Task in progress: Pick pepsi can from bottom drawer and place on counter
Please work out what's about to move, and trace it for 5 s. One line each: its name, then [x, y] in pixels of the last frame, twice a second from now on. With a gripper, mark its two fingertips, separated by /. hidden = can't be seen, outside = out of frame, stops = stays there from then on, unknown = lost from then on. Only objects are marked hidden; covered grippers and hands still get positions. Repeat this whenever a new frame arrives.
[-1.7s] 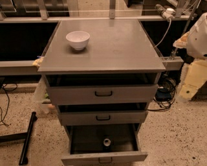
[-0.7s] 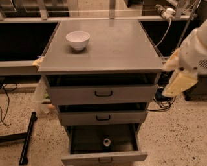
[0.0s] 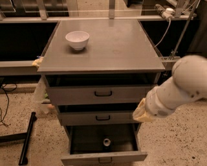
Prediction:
robot gripper: [135, 119]/[134, 115] [127, 121]/[127, 117] [124, 126]/[124, 123] [122, 131]/[122, 129] [118, 135]/[118, 132] [116, 139]/[116, 136] [117, 140]/[117, 138] [116, 142]/[116, 139] [114, 142]/[114, 139] [112, 143]/[112, 138] [110, 147]/[111, 134]

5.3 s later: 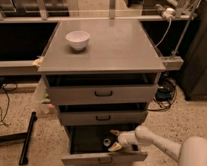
blue pepsi can: [107, 145] [107, 145] [107, 145] [107, 145] [107, 144] [109, 145] [111, 145] [120, 144] [124, 139] [125, 133] [125, 127]
robot gripper: [109, 150]/[110, 131] [107, 150]/[108, 132] [106, 150]/[107, 133] [105, 149]/[106, 134] [104, 146]/[104, 136] [106, 147]/[106, 137] [107, 147]/[107, 138] [116, 144]/[116, 135] [119, 139]/[119, 129] [119, 132]/[120, 123] [119, 126]/[121, 116]

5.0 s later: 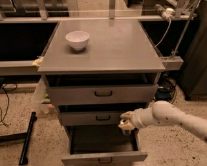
blue pepsi can: [125, 127] [127, 115] [129, 102] [130, 98] [129, 96] [130, 81] [129, 64] [127, 62] [123, 56] [117, 48] [112, 45]
robot gripper: [119, 126]/[121, 116] [118, 113]/[121, 102] [116, 101]/[120, 89] [117, 96]/[121, 84] [116, 94]/[121, 81] [117, 76]/[122, 64] [115, 55]/[122, 43] [113, 53]/[120, 41] [110, 48]/[117, 37] [105, 40]/[112, 31] [102, 36]/[108, 28]

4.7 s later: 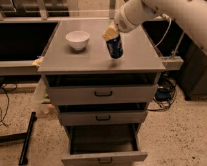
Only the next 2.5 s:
blue pepsi can: [114, 46] [111, 45] [110, 46] stops

